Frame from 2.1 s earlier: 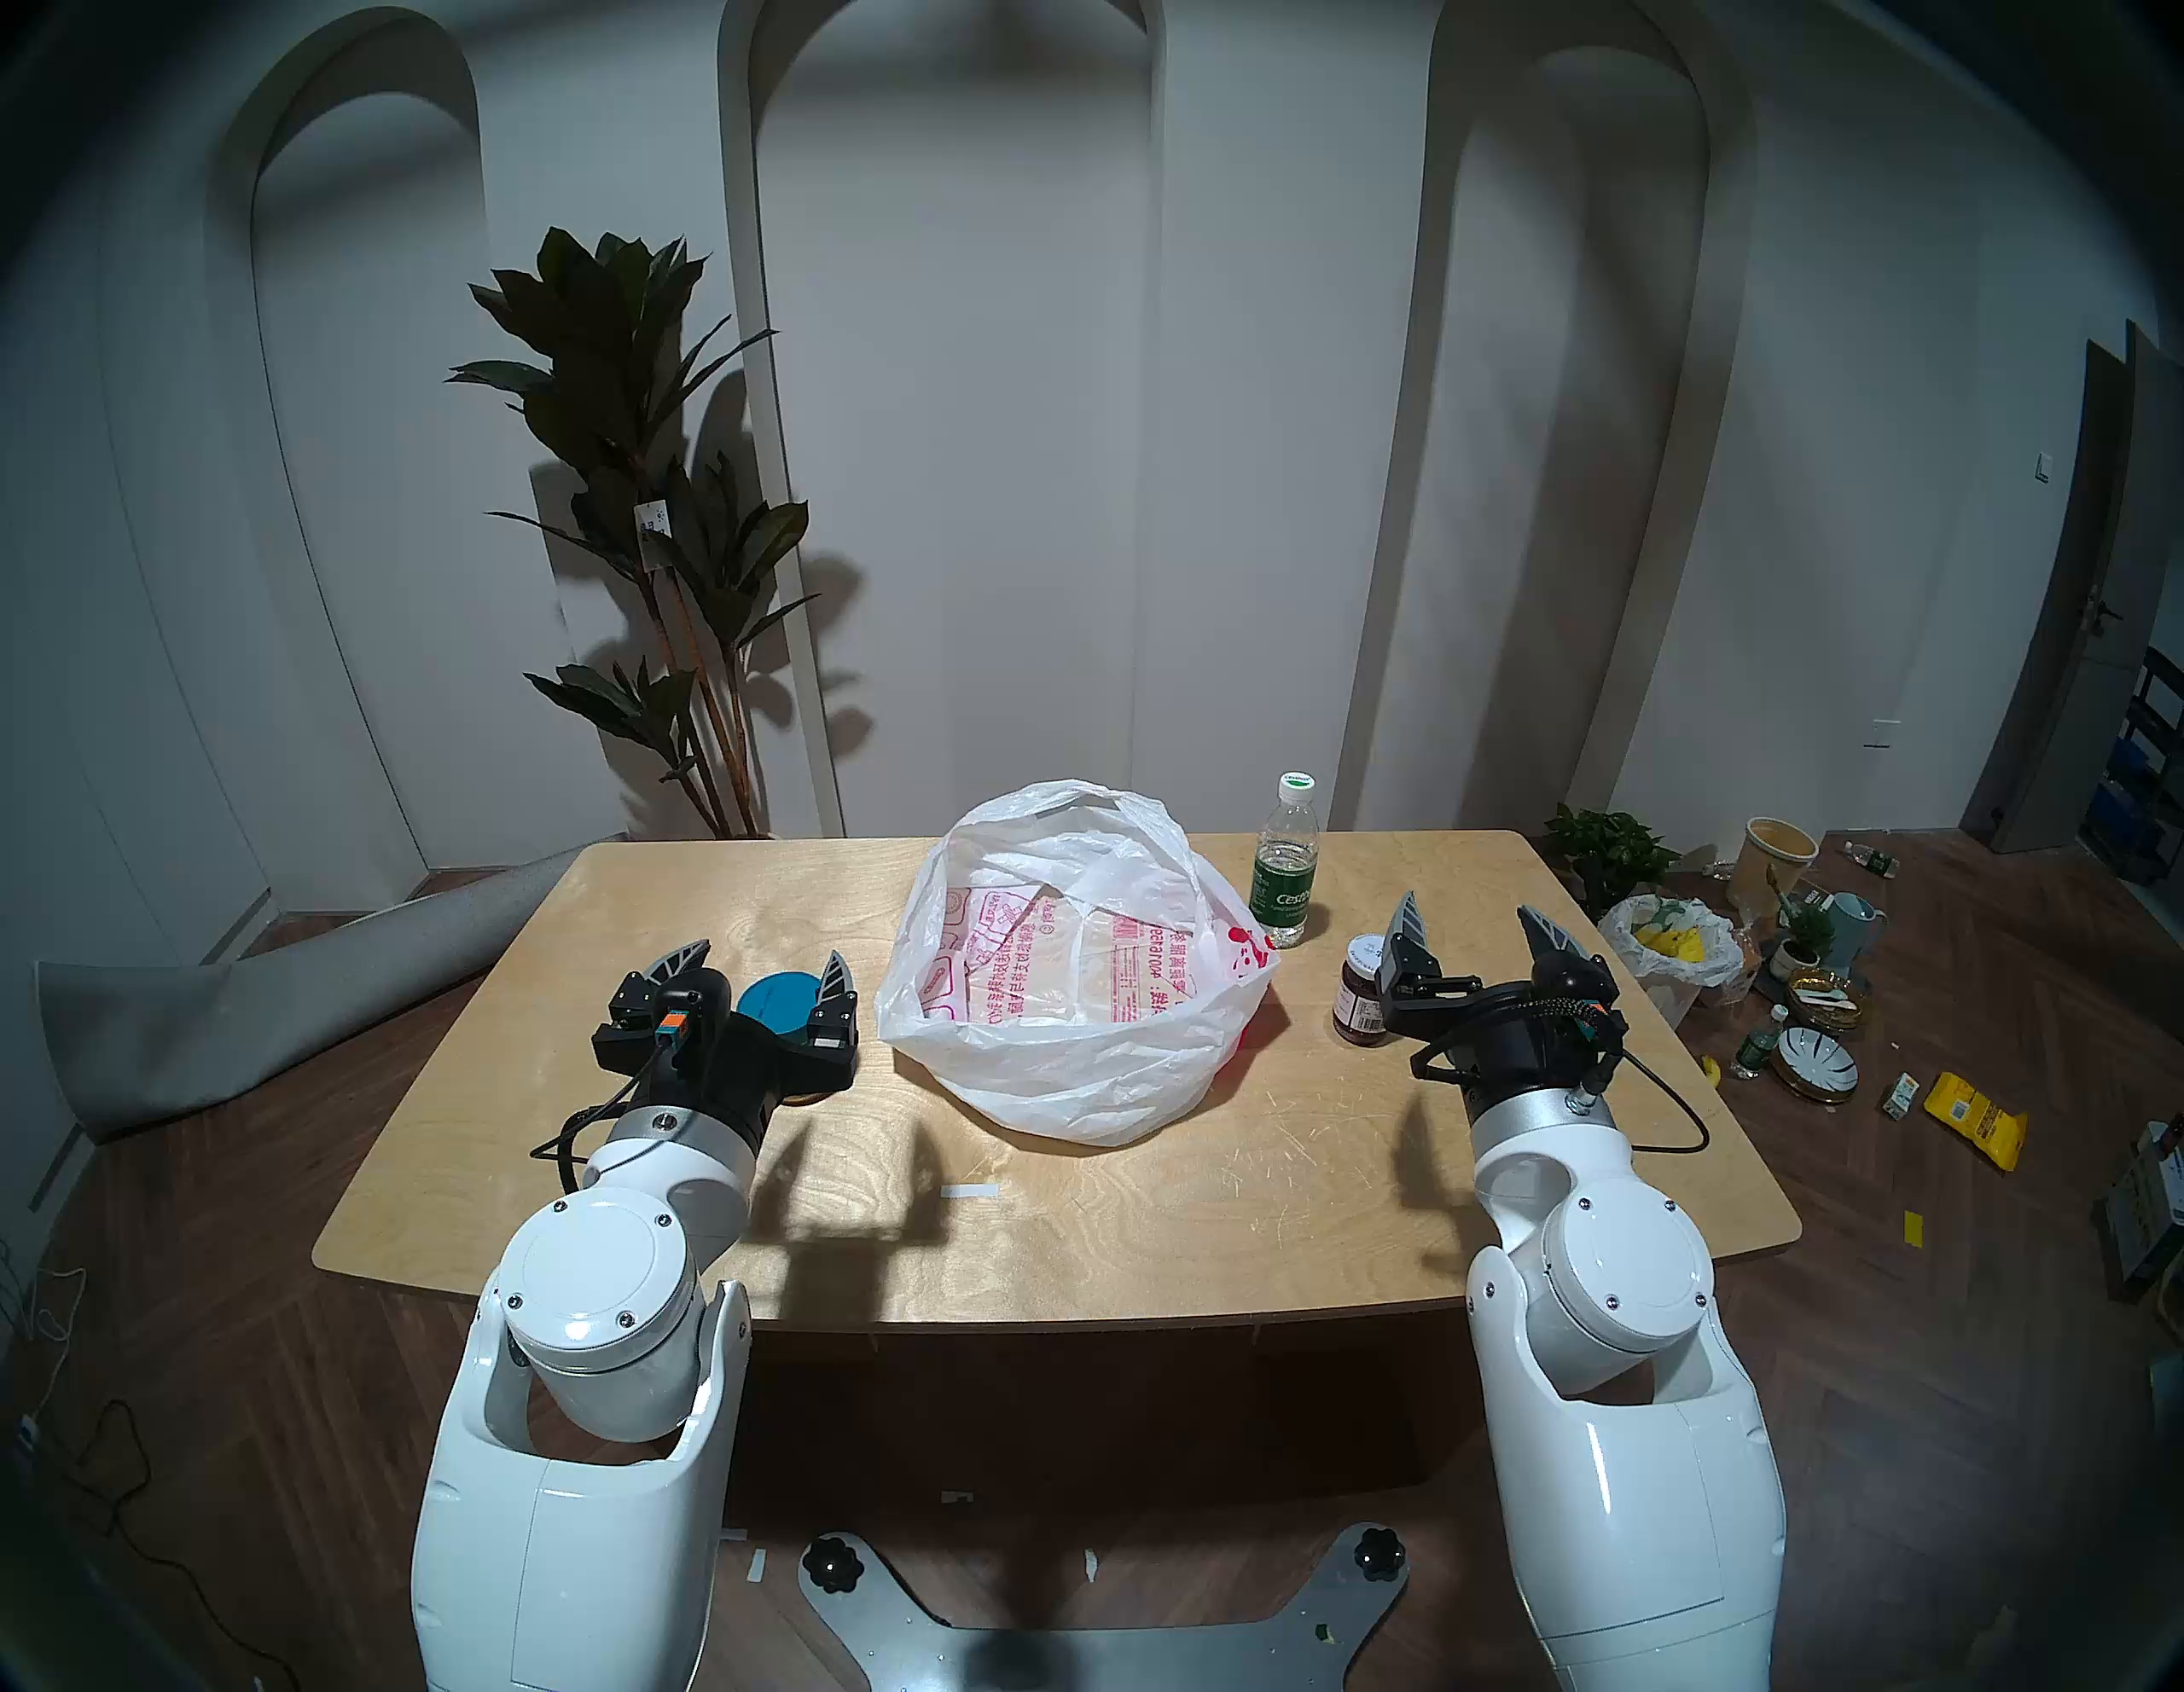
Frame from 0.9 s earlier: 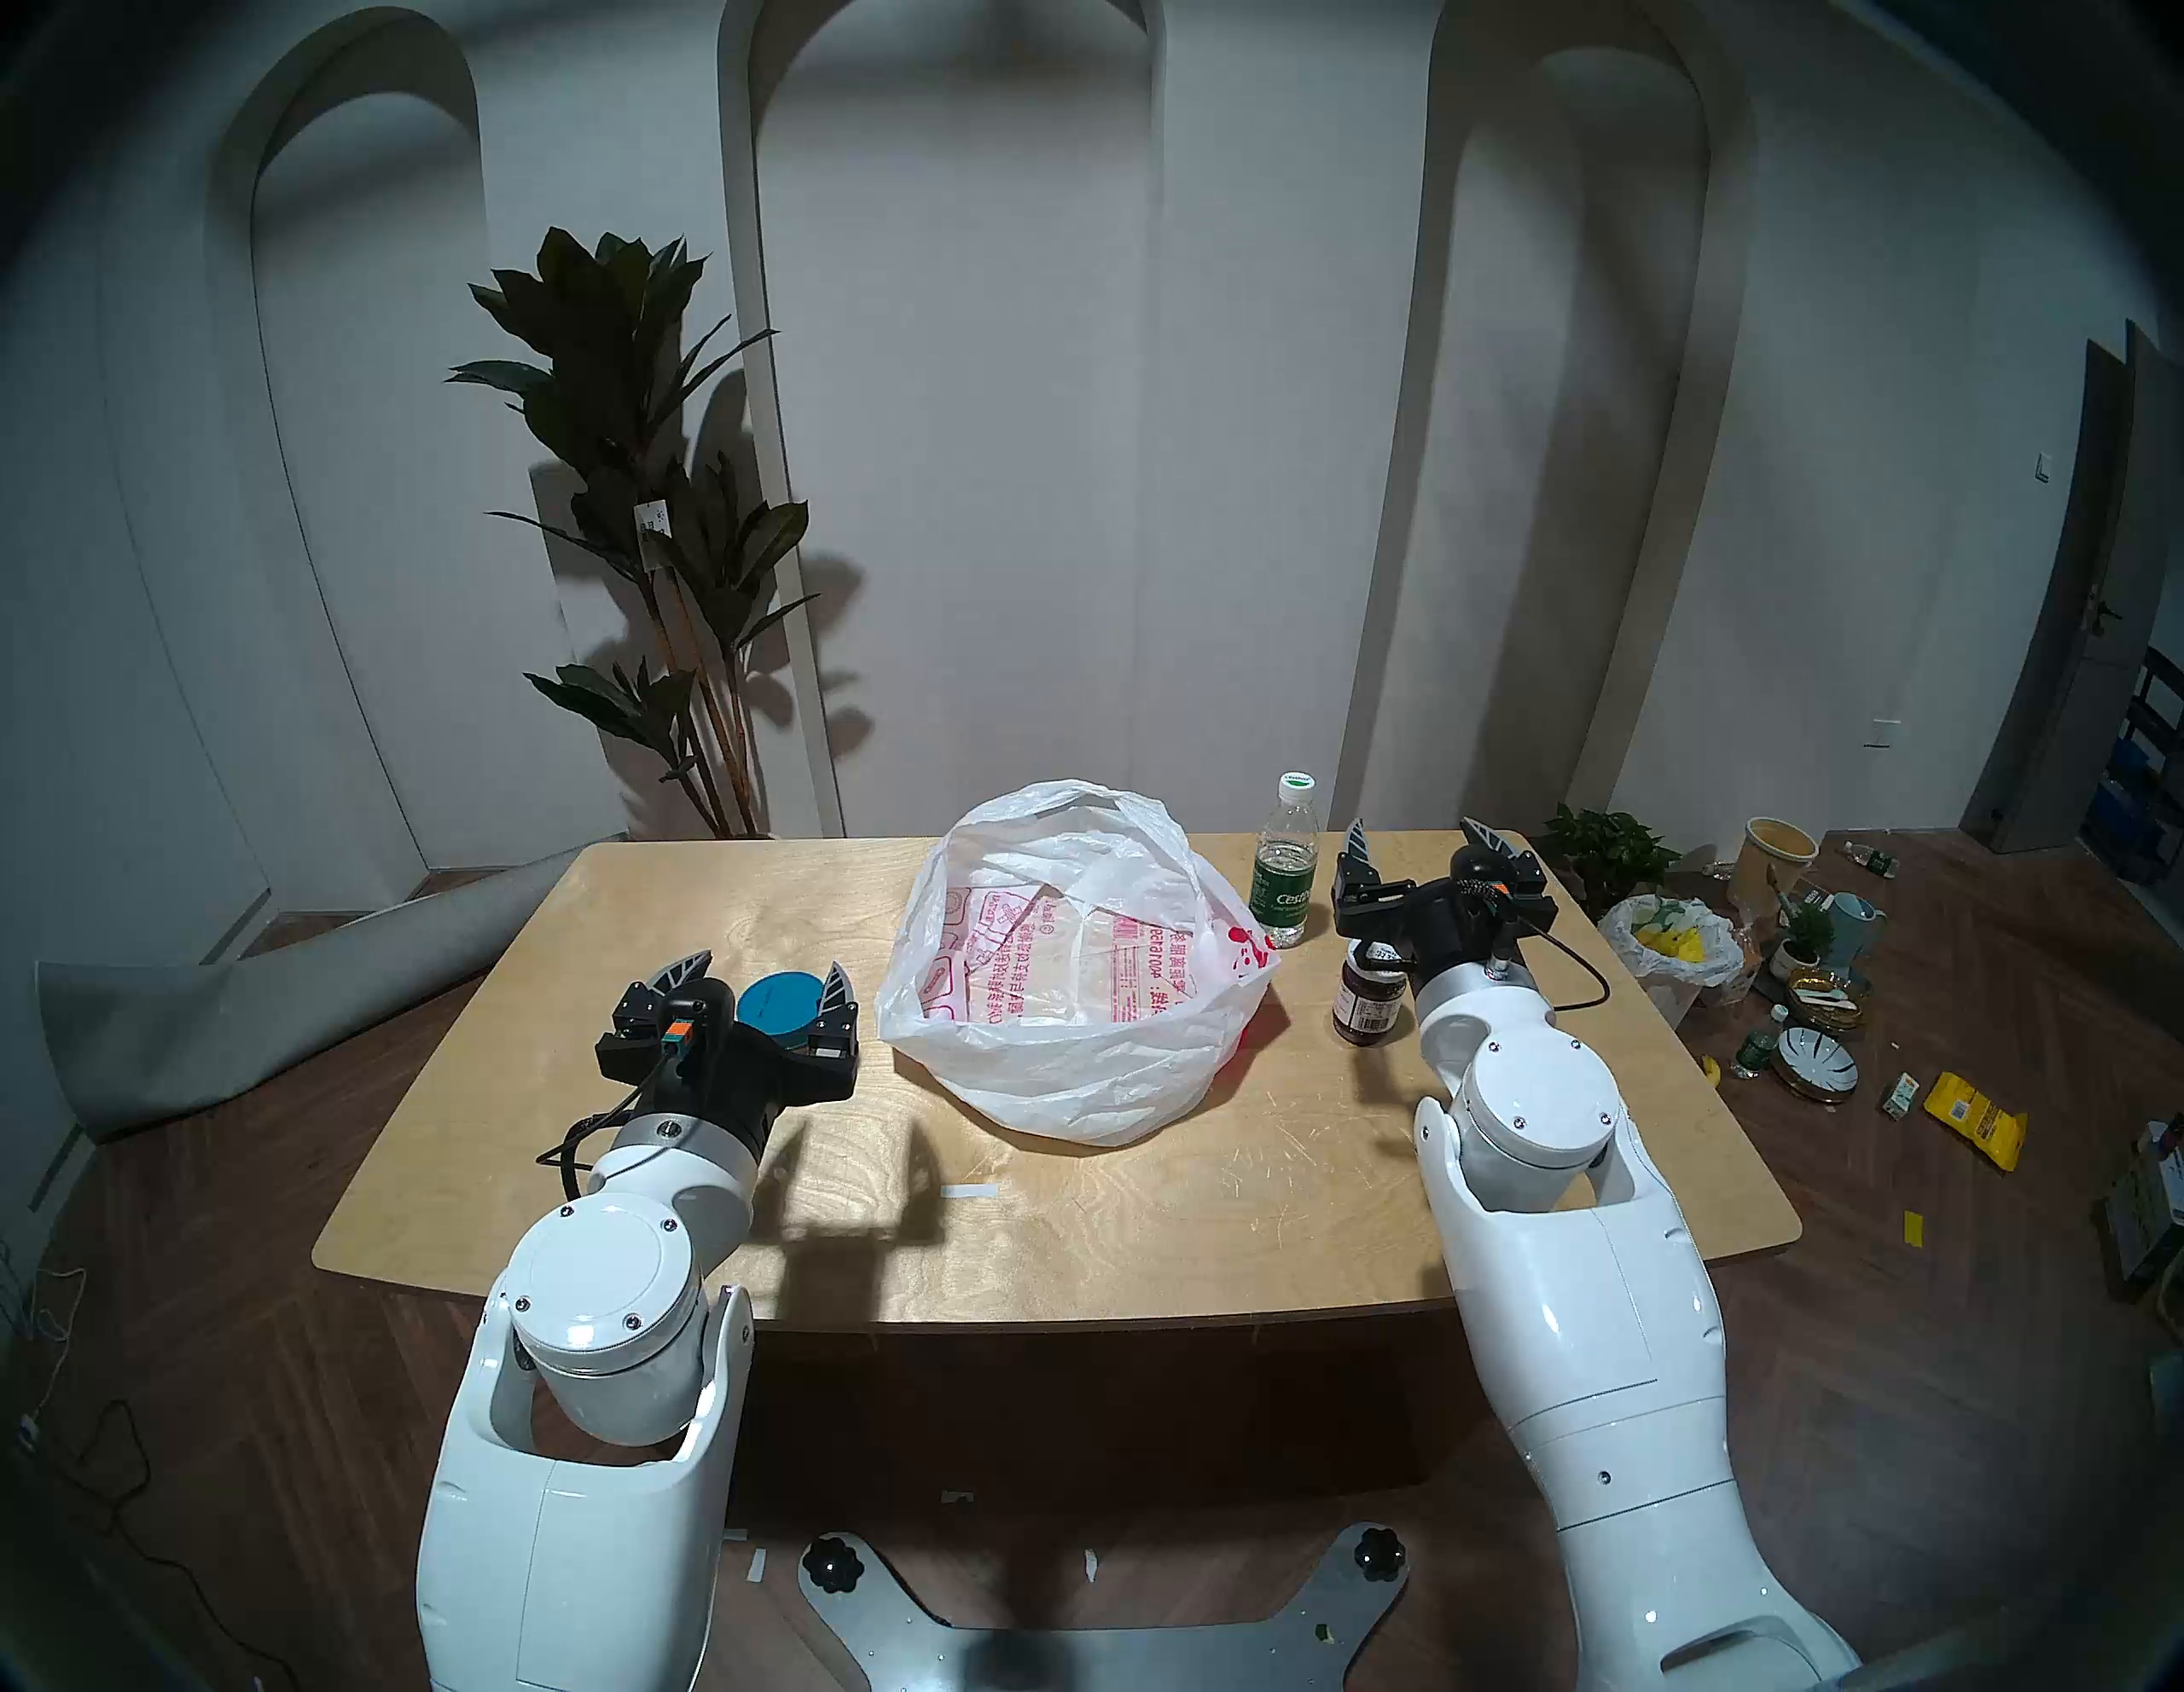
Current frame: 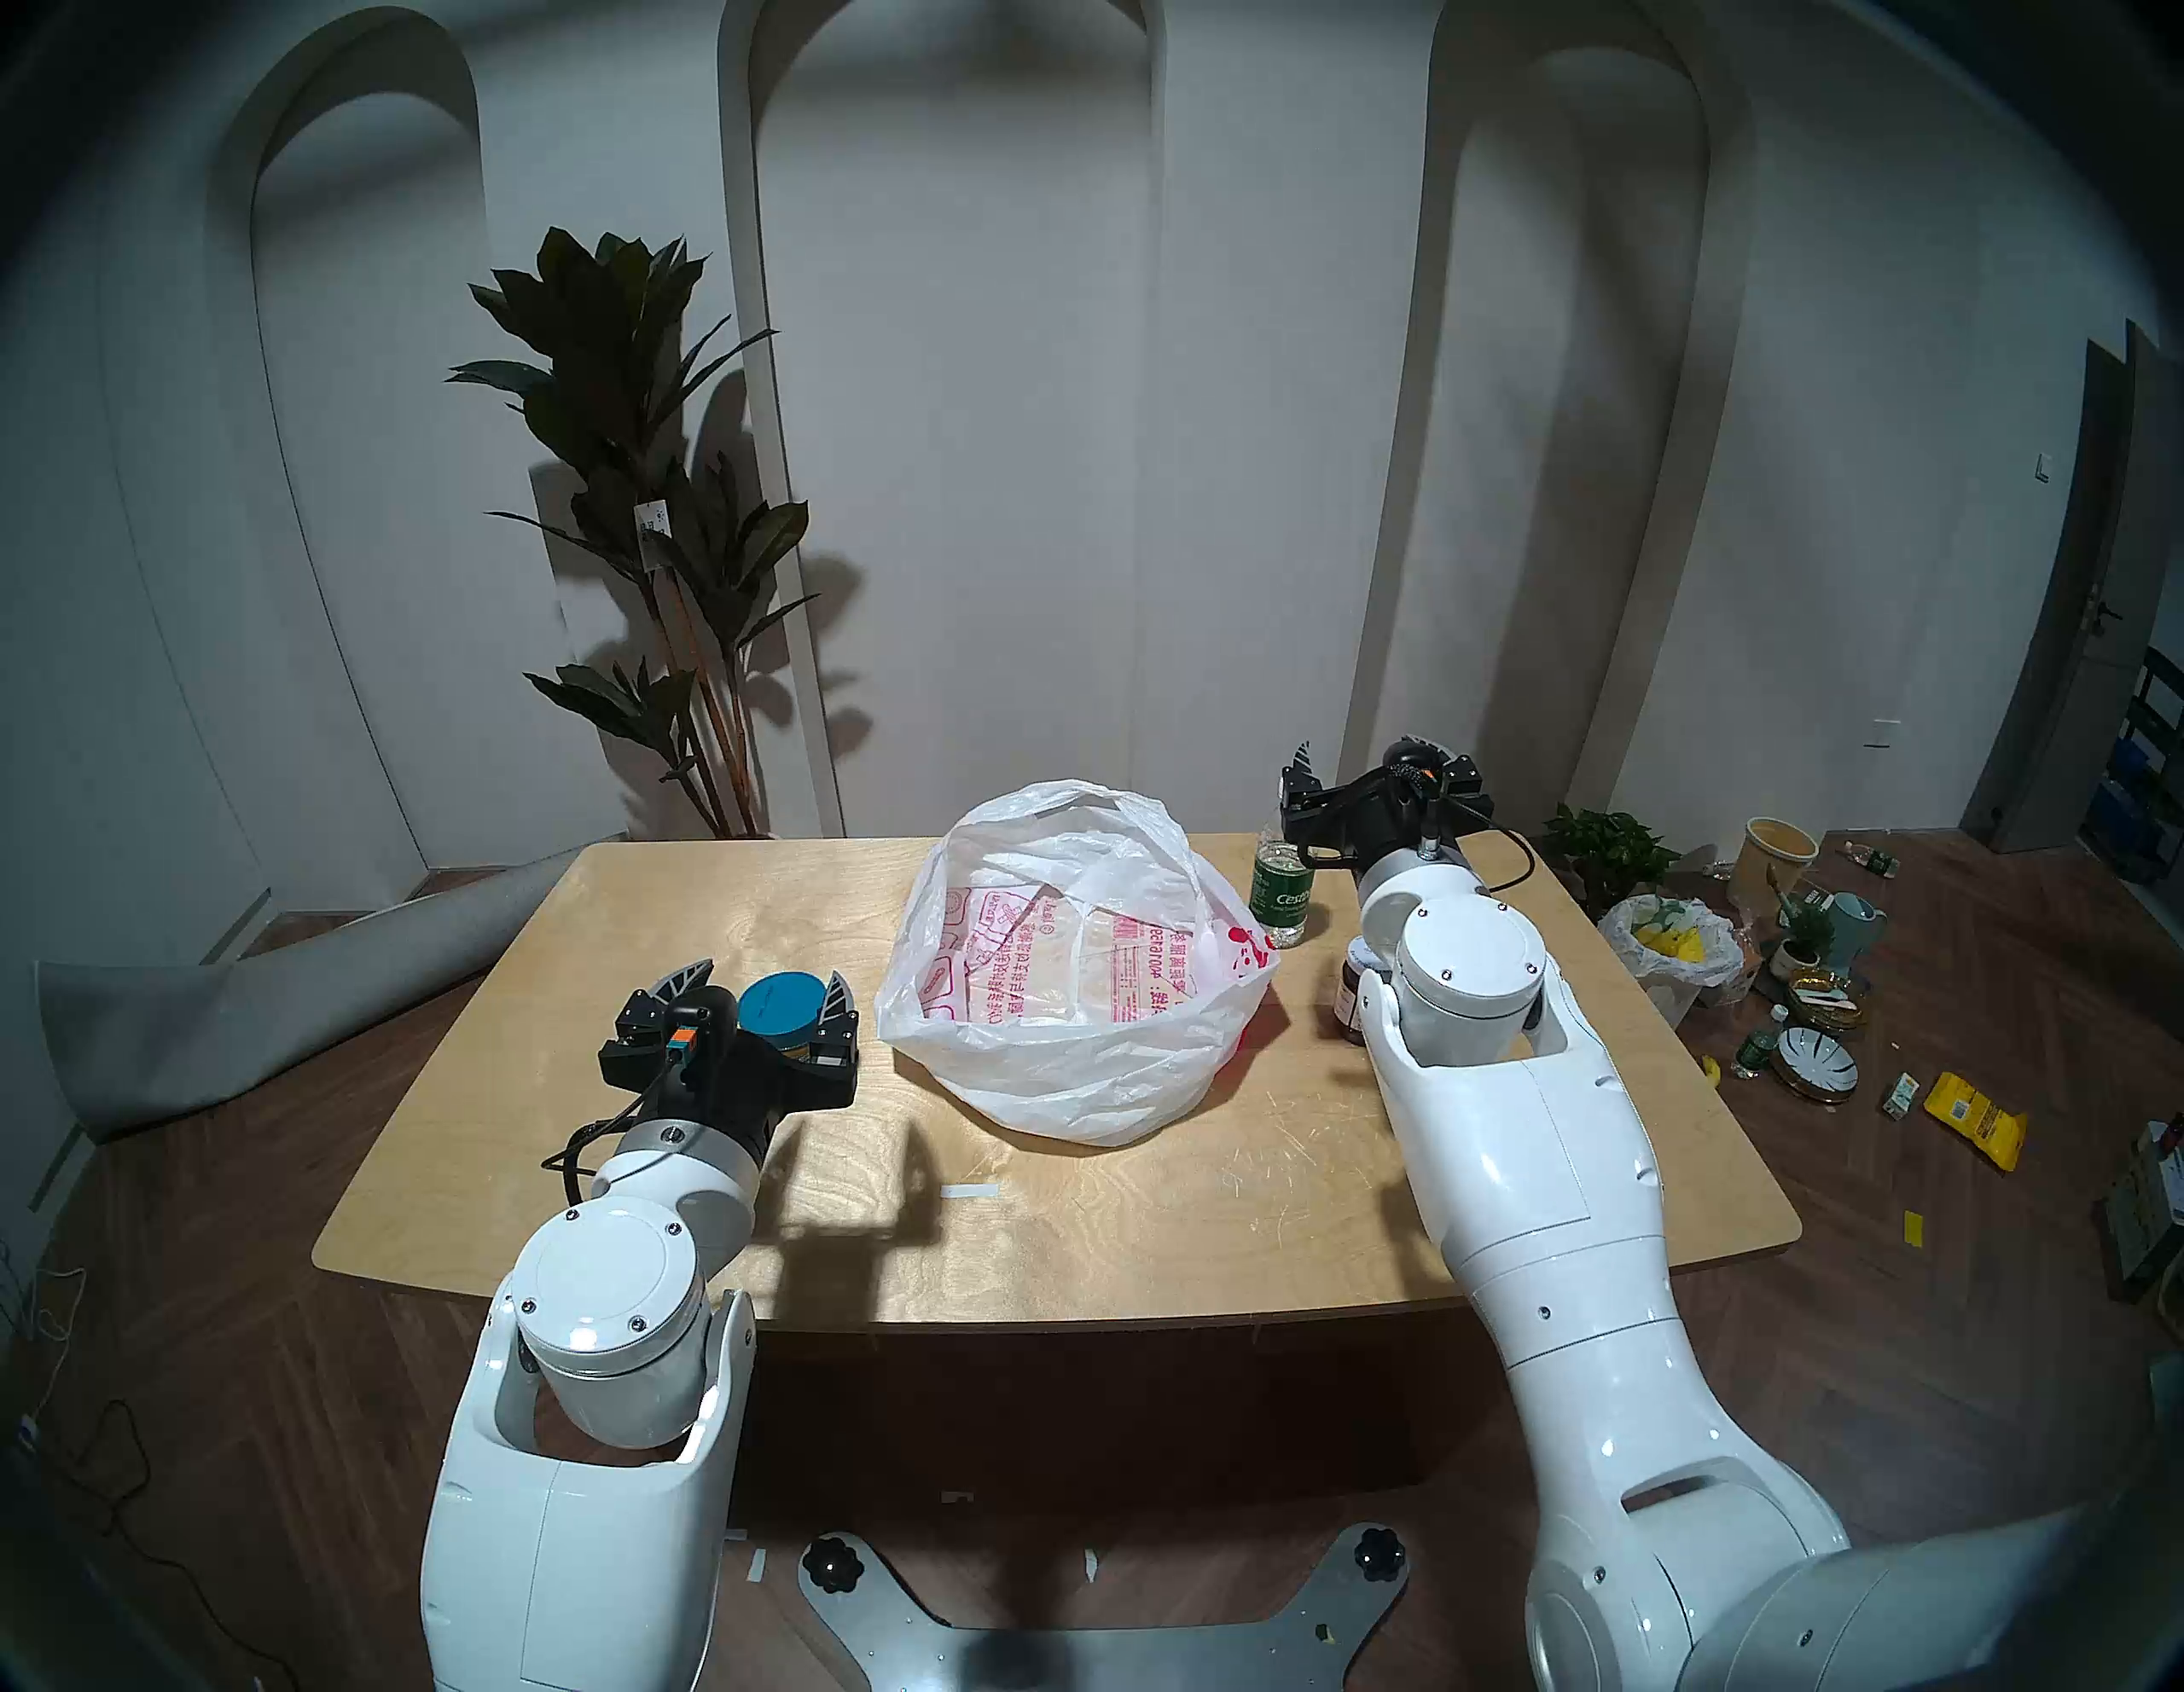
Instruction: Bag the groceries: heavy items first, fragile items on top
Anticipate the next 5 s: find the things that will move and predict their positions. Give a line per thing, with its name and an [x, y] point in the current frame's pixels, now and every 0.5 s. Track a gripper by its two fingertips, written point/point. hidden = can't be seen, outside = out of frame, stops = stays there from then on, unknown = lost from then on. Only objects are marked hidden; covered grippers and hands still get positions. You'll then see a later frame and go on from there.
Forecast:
water bottle with green label: [1287, 860] [1287, 860] [1287, 860] [1287, 860] [1287, 860] [1287, 860] [1282, 828] [1278, 797] [1235, 734] [1189, 735] [1183, 819]
robot's right gripper: [1386, 735]/[1290, 742] [1364, 762]/[1275, 772] [1358, 783]/[1273, 794] [1320, 718]/[1235, 724] [1306, 720]/[1225, 718] [1328, 788]/[1251, 789] [1308, 788]/[1285, 788] [1303, 757]/[1280, 756] [1240, 625]/[1216, 623] [1188, 663]/[1165, 662] [1195, 740]/[1172, 740]

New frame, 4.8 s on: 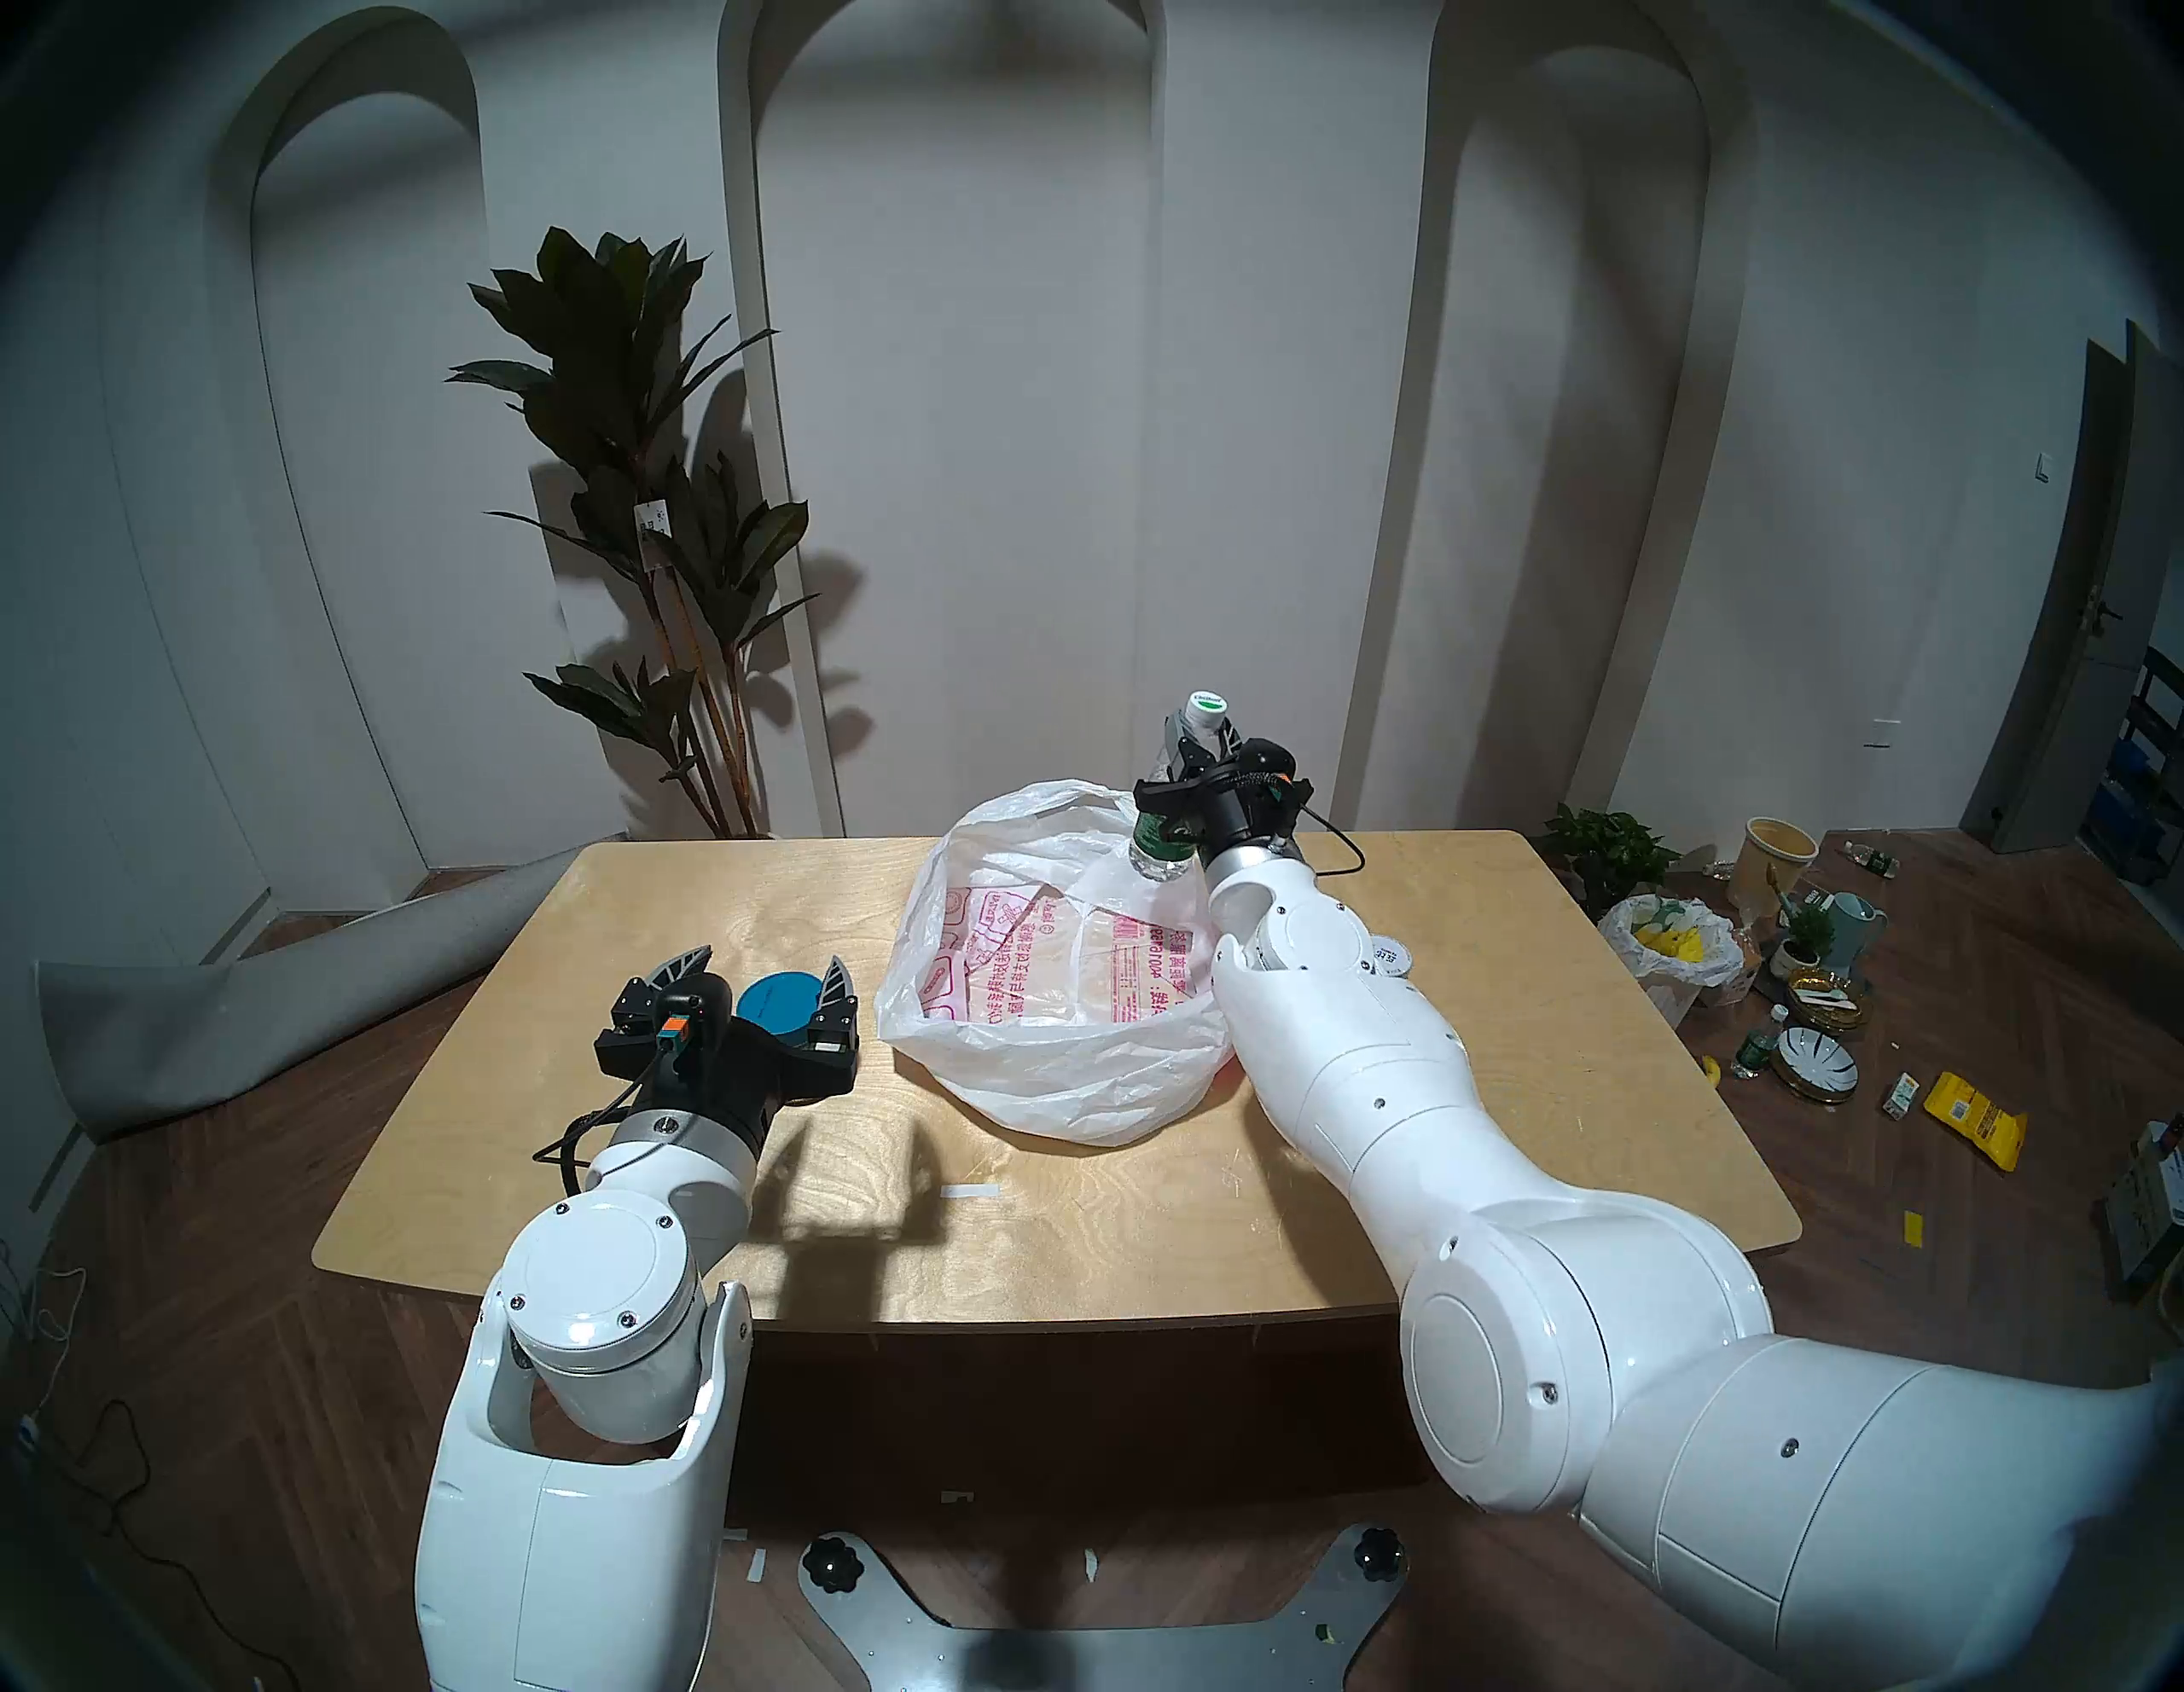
water bottle with green label: [1181, 788] [1187, 865] [1191, 911] [1170, 918] [1143, 925] [1160, 925] stops
robot's left gripper: [705, 953]/[822, 963] [705, 952]/[822, 962] [705, 952]/[822, 962] [705, 952]/[822, 962] [705, 952]/[822, 962] [705, 952]/[821, 962] [705, 952]/[822, 962] [707, 957]/[823, 968] [721, 1010]/[827, 1024] [705, 973]/[809, 987] [740, 989]/[839, 999]
robot's right gripper: [1189, 710]/[1165, 709] [1193, 808]/[1170, 809] [1185, 833]/[1162, 836] [1163, 835]/[1139, 839] [1137, 838]/[1113, 841] [1204, 837]/[1121, 851] [1215, 778]/[1131, 786] [1297, 577]/[1207, 564] [1595, 540]/[1511, 501] [1685, 678]/[1599, 644] [1692, 782]/[1604, 759]

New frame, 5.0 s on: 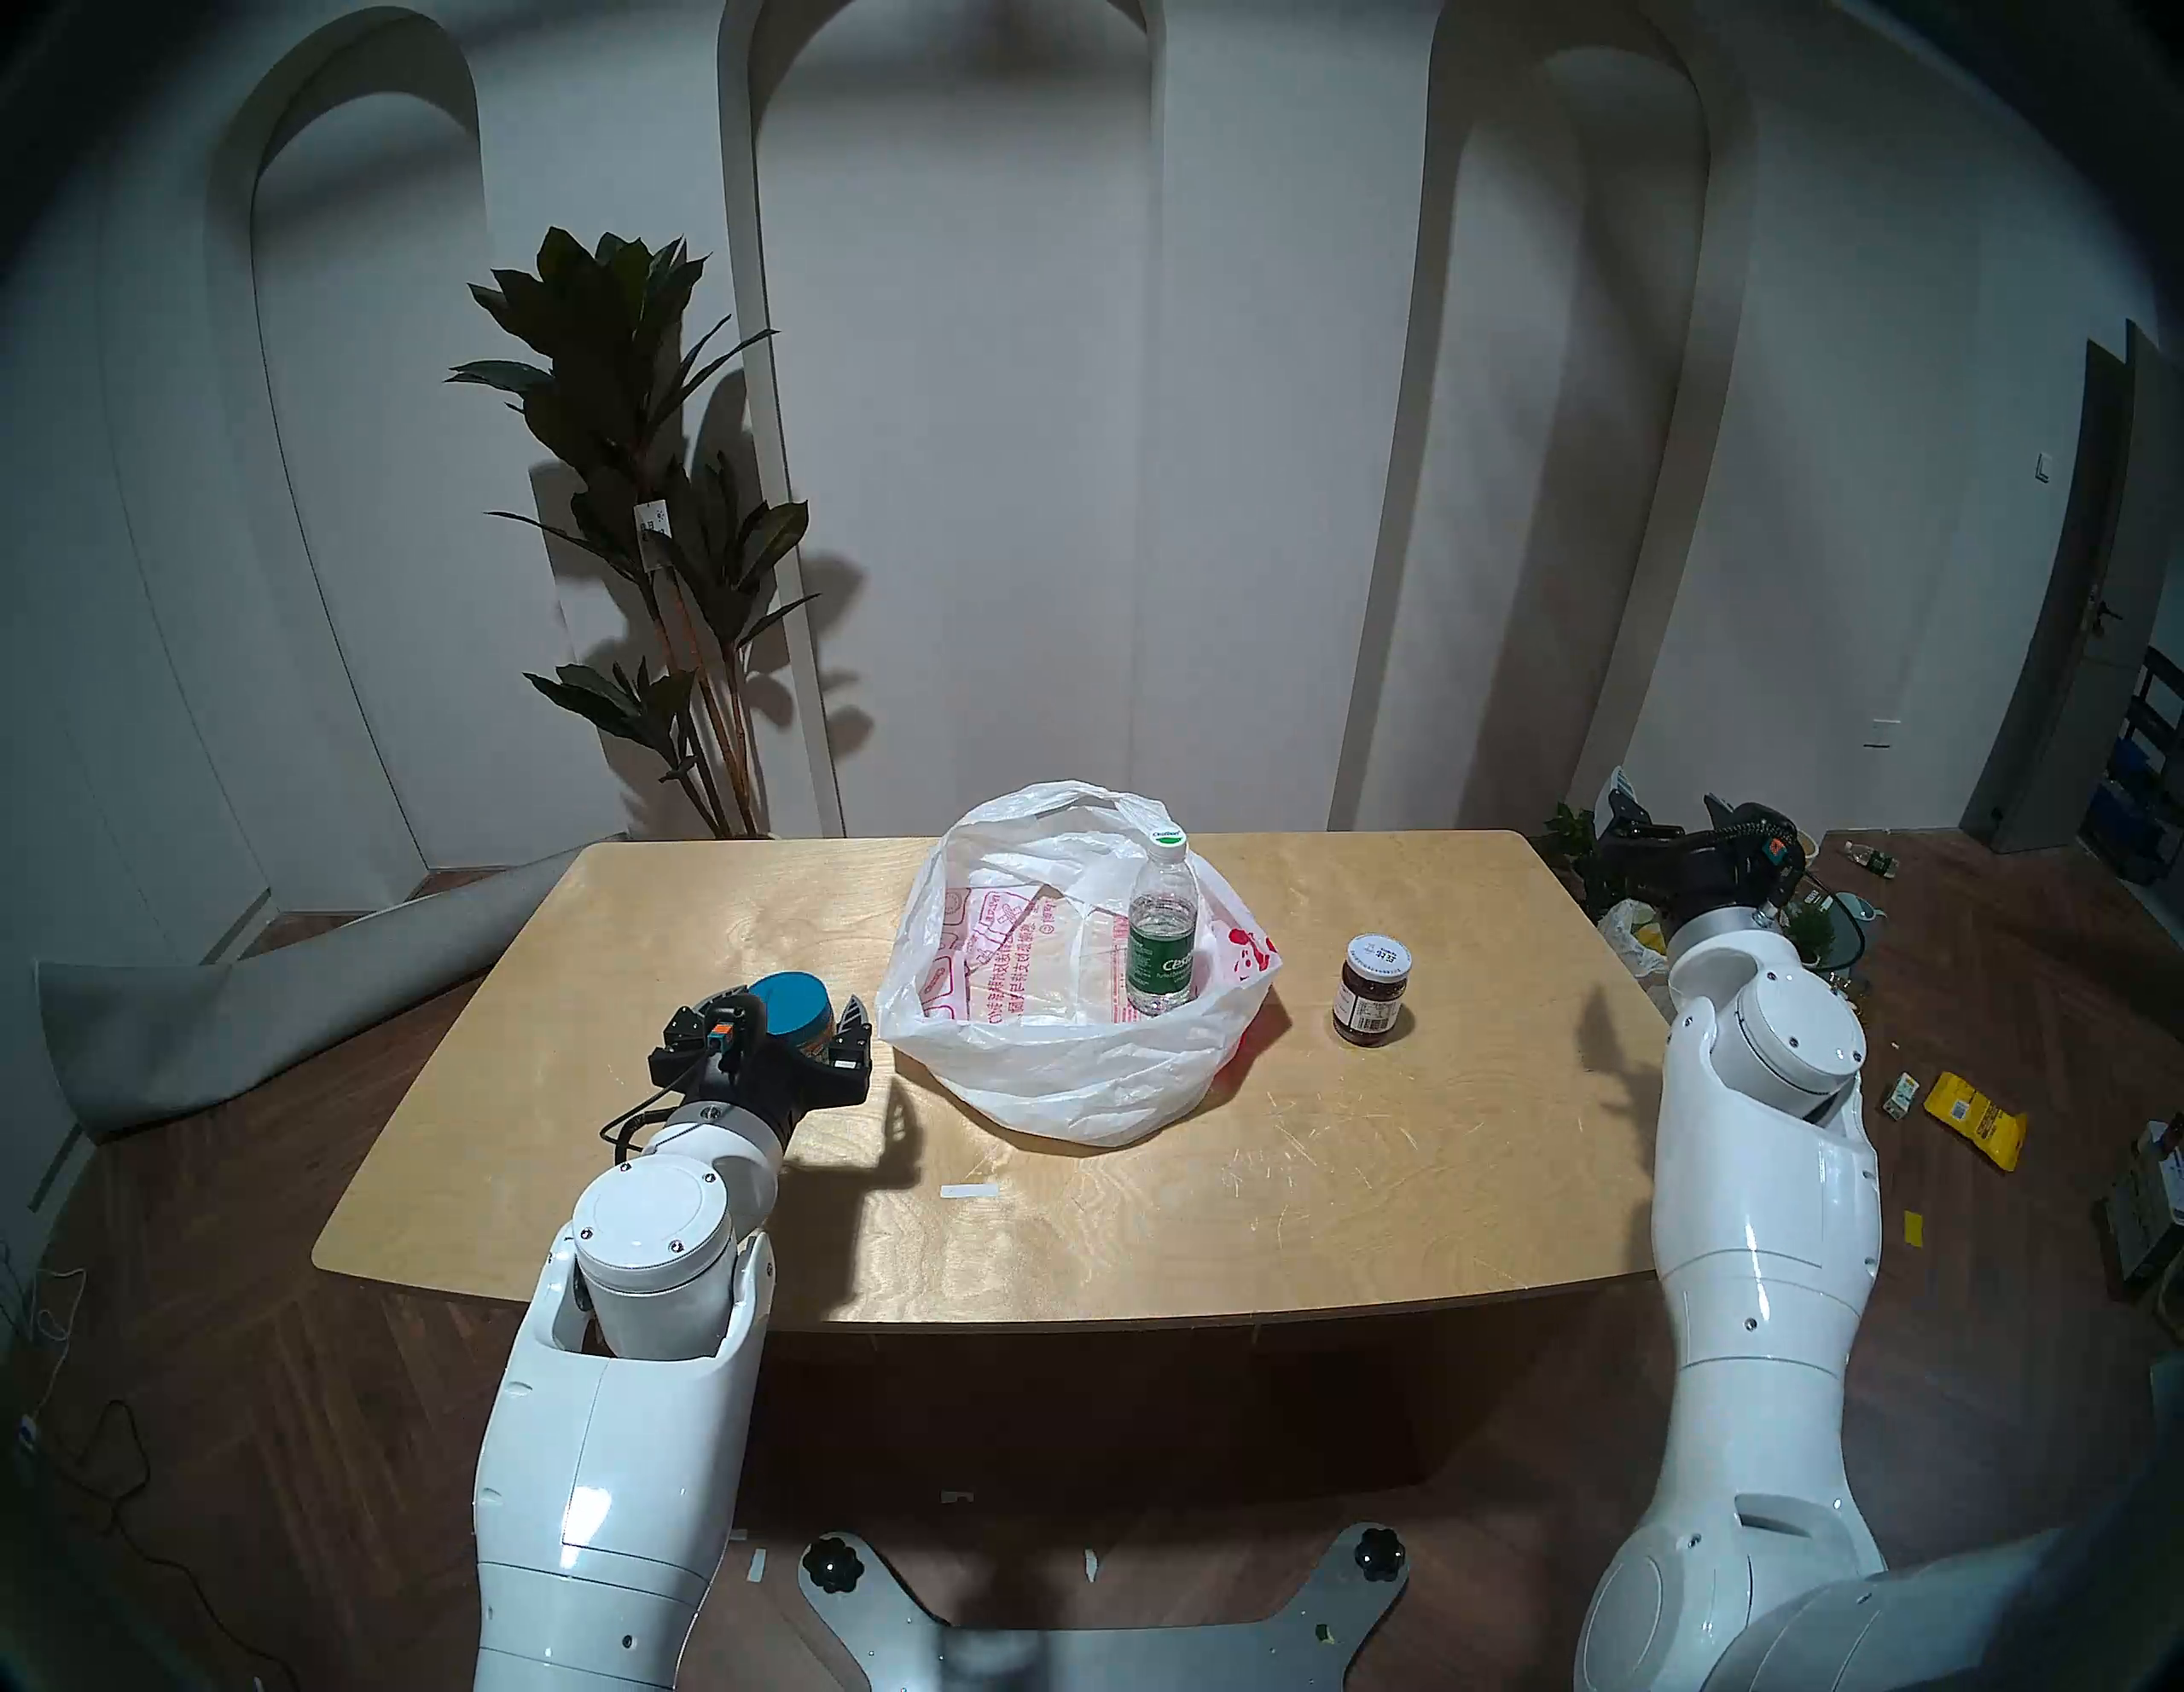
jar with blue lid: [792, 1023] [792, 1023] [786, 1021] [777, 1018] [766, 1013] [755, 1001] [779, 915] [887, 828] [931, 867] [983, 898] [1032, 910]
robot's left gripper: [741, 993]/[841, 1002] [734, 989]/[831, 995] [737, 994]/[830, 997] [720, 990]/[809, 991] [723, 976]/[809, 977] [724, 964]/[785, 964] [767, 847]/[830, 860] [898, 763]/[957, 790] [930, 826]/[984, 844] [978, 855]/[1031, 868] [1024, 855]/[1076, 869]
robot's right gripper: [1693, 786]/[1604, 764] [1696, 841]/[1603, 834] [1679, 868]/[1586, 878] [1641, 896]/[1549, 909] [1625, 918]/[1528, 927] [1621, 906]/[1522, 912] [1582, 925]/[1486, 929] [1570, 966]/[1475, 969] [1609, 996]/[1513, 994] [1623, 1024]/[1528, 1019] [1621, 1036]/[1527, 1029]

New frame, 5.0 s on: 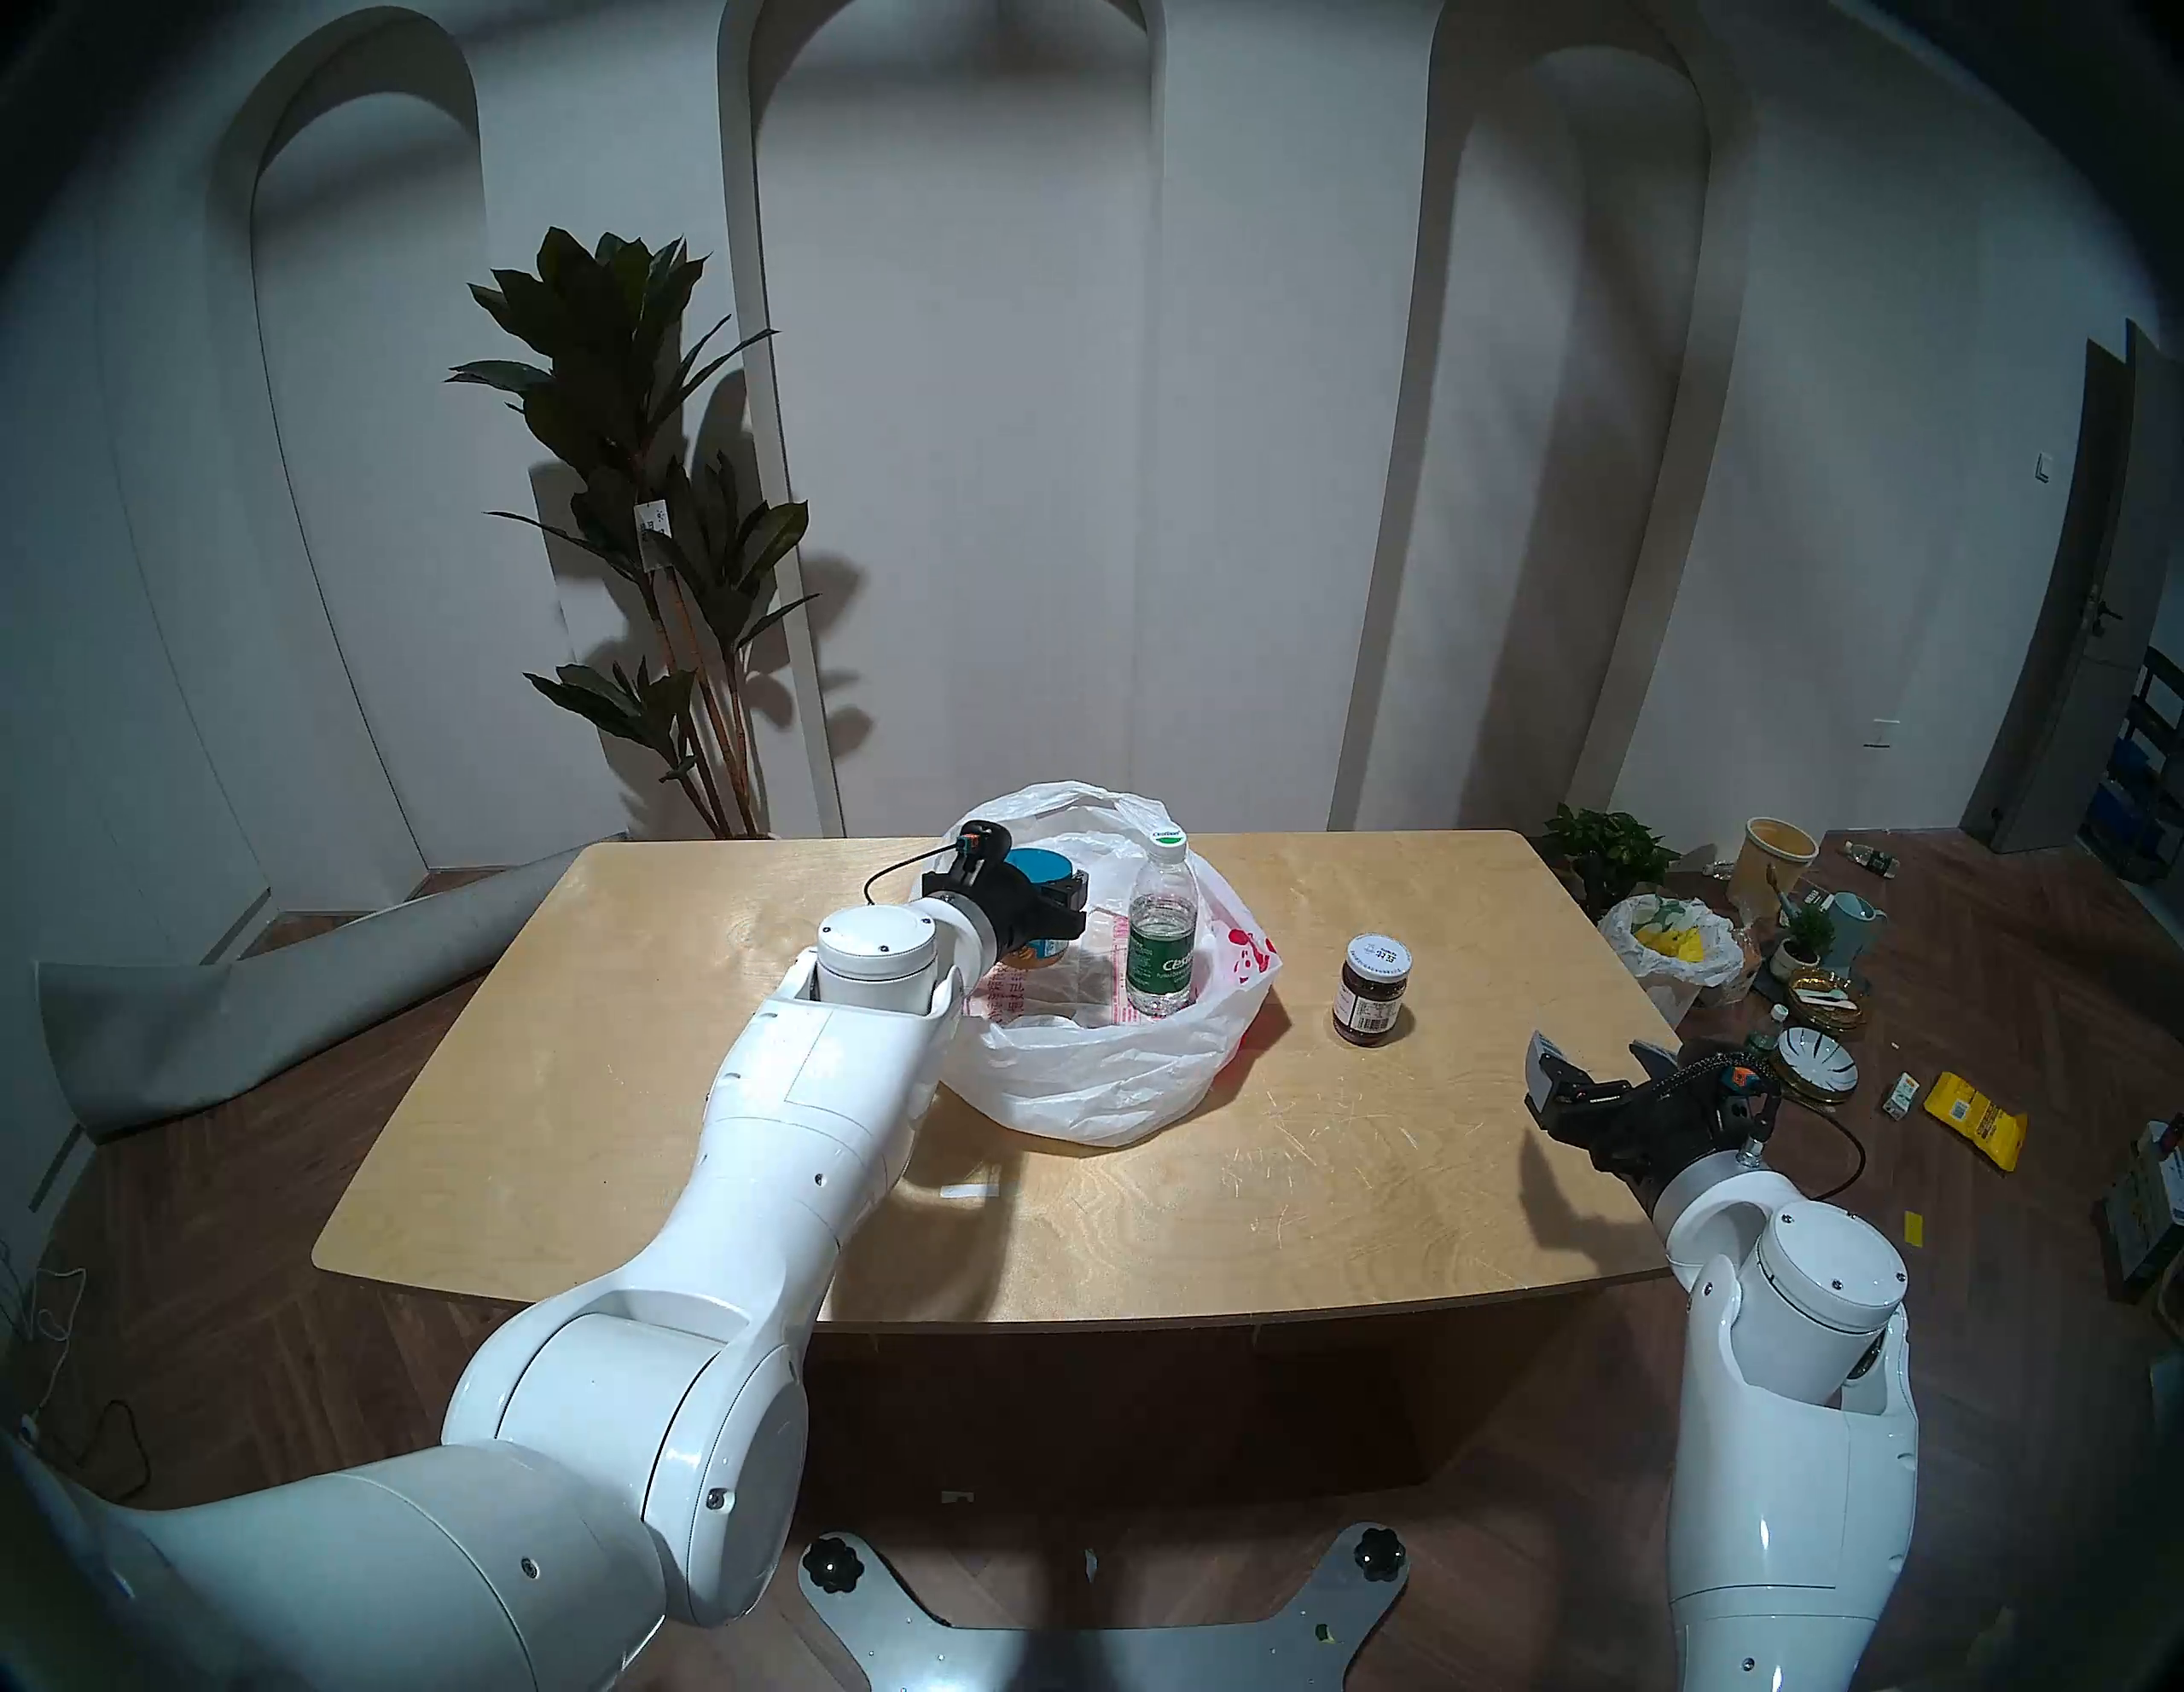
jar with blue lid: [1031, 907] [1051, 952] [1046, 946] [1034, 947] [1017, 938] stops
robot's left gripper: [1022, 856]/[1074, 870] [1039, 911]/[1088, 930] [1035, 919]/[1081, 942] [1006, 916]/[1070, 951] [988, 759]/[1058, 786] [830, 672]/[906, 688] [637, 662]/[723, 675] [659, 686]/[748, 707] [649, 689]/[745, 712] [613, 695]/[717, 714] [601, 710]/[710, 725]
robot's right gripper: [1619, 1036]/[1525, 1029] [1655, 1038]/[1560, 1029] [1677, 1029]/[1581, 1021] [1652, 1009]/[1556, 1004] [1623, 982]/[1526, 979] [1565, 1022]/[1473, 1020] [1506, 985]/[1417, 988] [1449, 959]/[1364, 967] [1411, 917]/[1326, 930] [1395, 953]/[1313, 966] [1381, 946]/[1303, 962]

